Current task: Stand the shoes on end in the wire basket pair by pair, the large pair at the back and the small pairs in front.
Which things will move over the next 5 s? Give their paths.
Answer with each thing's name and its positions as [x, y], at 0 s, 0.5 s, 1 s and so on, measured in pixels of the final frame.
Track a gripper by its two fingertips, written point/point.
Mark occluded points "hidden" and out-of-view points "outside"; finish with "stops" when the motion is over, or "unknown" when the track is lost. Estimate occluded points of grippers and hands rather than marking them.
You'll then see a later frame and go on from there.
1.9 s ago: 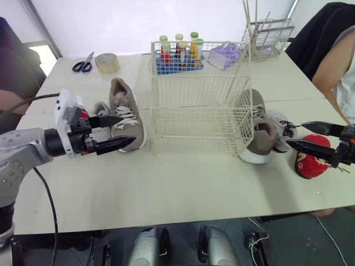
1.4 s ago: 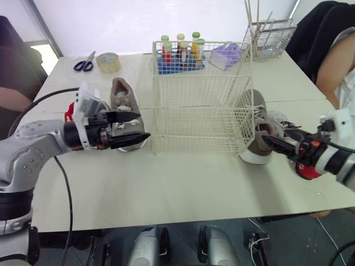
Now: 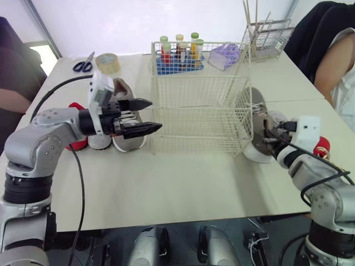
large grey sneaker: [255, 126] [237, 92] [219, 57] [186, 76] [192, 54] [198, 32] [209, 24] [221, 19] [233, 15] [231, 22] [226, 33]
left gripper: [153, 103]/[163, 125] [144, 80]/[151, 94] [135, 58]/[140, 63] [140, 68]/[146, 70] [144, 57]/[150, 57] [148, 46]/[153, 43] [146, 54]/[152, 51] [143, 66]/[150, 65] [140, 77]/[147, 78] [144, 82]/[152, 86] [149, 86]/[159, 91]
right gripper: [272, 124]/[265, 127] [268, 88]/[261, 96] [265, 52]/[258, 64] [231, 64]/[229, 78] [248, 60]/[244, 70] [266, 55]/[259, 62] [265, 39]/[259, 44] [259, 22]/[255, 24] [254, 4]/[251, 4] [247, 7]/[243, 17] [240, 17]/[234, 39]

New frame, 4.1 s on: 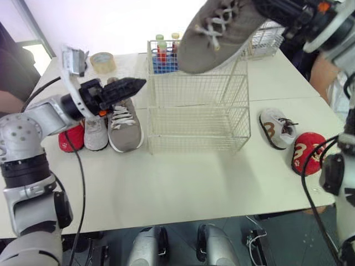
large grey sneaker: [236, 14] [230, 24] [225, 35] [221, 44] [224, 47] [228, 50] [232, 55] [234, 57] [235, 56] stops
large grey sneaker: [124, 116] [124, 116] [124, 116] [124, 116] [124, 116] [123, 117] [122, 117] [123, 116] [123, 115] [119, 99] [114, 58]
white wire basket: [197, 97] [198, 97] [198, 97] [200, 97] [202, 97] [203, 97] [202, 97] [204, 97] stops
left gripper: [140, 80]/[147, 81] [145, 83]/[153, 87] [150, 86]/[160, 92] [153, 86]/[163, 93] [155, 86]/[166, 93] [157, 86]/[168, 93] [159, 86]/[169, 93] [126, 78]/[138, 83] [97, 82]/[107, 81] [105, 94]/[113, 92] outside
right gripper: [252, 0]/[250, 0] [245, 9]/[241, 22] [239, 18]/[232, 43] [232, 29]/[225, 58] [234, 35]/[225, 65] [248, 29]/[238, 52] [268, 19]/[260, 27] [259, 16]/[254, 28] [222, 42]/[217, 73] [219, 44]/[215, 77] [223, 43]/[216, 74]

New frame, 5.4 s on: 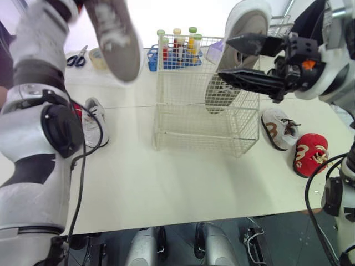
large grey sneaker: [239, 55] [240, 57] [243, 57] [243, 57] [243, 57] [240, 63] [234, 73] [231, 74] [228, 74] stops
large grey sneaker: [110, 25] [169, 0] [192, 14] [193, 32] [190, 46] [189, 58] [186, 68] [184, 70] [181, 70] stops
small white shoe with brown laces: [280, 129] [281, 130] [283, 131] [283, 131] [283, 131] [281, 134] [277, 139] [274, 139] [272, 139] [274, 132] [293, 98]
small white shoe: [95, 123] [97, 122] [99, 121] [99, 121] [100, 122] [102, 125] [105, 130] [104, 132] stops
small red shoe: [311, 155] [312, 156] [314, 157] [314, 157] [314, 157] [312, 160] [307, 163] [305, 162] [303, 161] stops
white wire basket: [207, 96] [208, 96] [210, 97] [210, 97] [210, 97] [210, 100] [208, 107] [205, 108] [203, 108] stops
left gripper: outside outside [179, 0]/[186, 0] [179, 0]/[186, 1] [161, 24]/[185, 31] [146, 24]/[177, 38] [145, 48]/[166, 65] [158, 102]/[167, 119] [163, 110]/[171, 129] [165, 111]/[174, 131] [167, 102]/[176, 119]
right gripper: [225, 42]/[216, 72] [236, 49]/[225, 79] [242, 50]/[229, 81] [244, 52]/[229, 84] [245, 51]/[230, 82] [262, 48]/[244, 75] [296, 69]/[274, 84] [305, 113]/[282, 119] [288, 127]/[273, 135] [282, 128]/[276, 136] [305, 102]/[300, 109]

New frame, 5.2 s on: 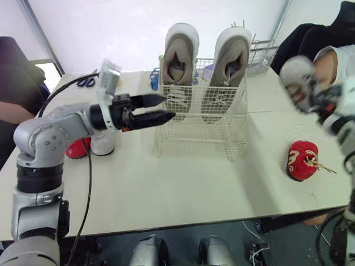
large grey sneaker: [227, 74] [229, 67] [231, 65] [232, 64] [232, 63] [232, 63] [232, 62] [232, 60] [232, 59] [233, 57] [235, 56]
large grey sneaker: [180, 70] [179, 63] [181, 62] [181, 60] [181, 59] [181, 59] [181, 58] [180, 57] [179, 55] [180, 54] [181, 53]
small white shoe with brown laces: [300, 84] [270, 38] [196, 78] [191, 82] [196, 59] [204, 48] [216, 49] [230, 50] [243, 51] [234, 73] [226, 94]
small white shoe: [103, 134] [99, 130] [99, 129] [99, 128] [99, 128] stops
small red shoe: [302, 160] [304, 157] [306, 157] [306, 157] [306, 156] [307, 156] [307, 155] [307, 155] stops
white wire basket: [202, 109] [203, 103] [204, 102] [204, 102] [204, 101] [204, 100] [204, 100] [203, 99] [203, 98] stops
left gripper: [167, 99]/[176, 114] [165, 80]/[172, 85] [162, 78]/[169, 80] [163, 81]/[169, 82] [164, 67]/[170, 66] [172, 61]/[177, 60] [174, 70]/[180, 71] [168, 83]/[176, 87] [163, 96]/[172, 104] [165, 101]/[175, 111] [167, 105]/[179, 119]
right gripper: [314, 91]/[309, 99] [296, 35]/[293, 46] [231, 73]/[230, 85] [230, 64]/[224, 90] [253, 52]/[244, 68] [237, 43]/[230, 41] [227, 38]/[220, 38] [236, 41]/[230, 46] [246, 44]/[240, 54] [239, 57]/[235, 75] [233, 70]/[231, 96]

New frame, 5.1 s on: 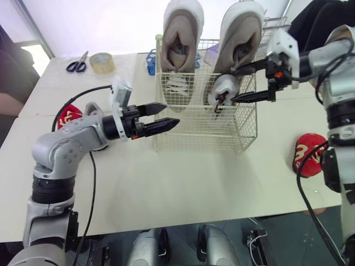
large grey sneaker: [235, 56] [237, 57] [236, 56] [236, 56] [236, 56] [236, 56] [238, 57] [240, 57] [242, 58] stops
large grey sneaker: [181, 53] [183, 53] [183, 53] [183, 53] [183, 53] [183, 53] [186, 52] [188, 52] [191, 52] [193, 52] [196, 52]
small white shoe with brown laces: [224, 99] [225, 99] [225, 99] [225, 99] [225, 99] [225, 99] [227, 99] [228, 99] [230, 99] stops
small white shoe: [97, 126] [97, 126] [96, 125] [95, 125] [94, 126] [94, 126] [121, 103] [148, 80] [175, 57] [188, 65] [188, 74]
white wire basket: [205, 96] [207, 96] [206, 96] [206, 96] [206, 96] [206, 96] [208, 97] [210, 97] stops
left gripper: [167, 106]/[180, 120] [126, 87]/[145, 96] [82, 84]/[104, 91] [76, 95]/[93, 101] [83, 102]/[93, 108] [91, 110]/[94, 114] [114, 84]/[119, 88] [137, 57]/[144, 61] [160, 30]/[169, 34] [178, 38]/[183, 47] [181, 50]/[185, 64]
right gripper: [232, 73]/[230, 100] [225, 65]/[219, 100] [202, 75]/[194, 111] [199, 79]/[190, 113] [201, 78]/[191, 112] [202, 78]/[191, 111] [212, 85]/[202, 117] [223, 92]/[212, 122] [234, 99]/[222, 128] [238, 100]/[225, 129] [239, 99]/[224, 129]

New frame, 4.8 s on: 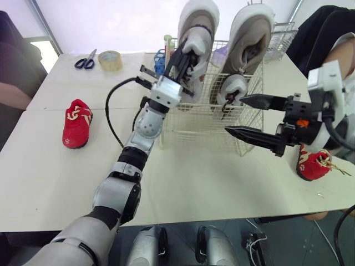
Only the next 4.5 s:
small white shoe: [193, 66] [181, 86] [180, 91] [179, 94] [176, 94] stops
small red shoe: [314, 158] [314, 159] [315, 159] [315, 159] [314, 158] [312, 157] [311, 156] [315, 147] [280, 119] [219, 83]
left gripper: [186, 40]/[190, 54] [174, 66]/[177, 78] [154, 66]/[172, 82] [142, 76]/[168, 95] [161, 118]/[168, 134] [169, 126]/[174, 145] [172, 127]/[178, 146] [174, 120]/[183, 139] [167, 99]/[175, 112] [154, 71]/[160, 74]
right gripper: [239, 99]/[225, 129] [239, 99]/[224, 129] [247, 98]/[232, 127] [267, 98]/[248, 122] [322, 111]/[293, 118] [317, 154]/[301, 154] [313, 153]/[297, 159] [317, 146]/[304, 156] [295, 122]/[286, 135] [254, 88]/[247, 103]

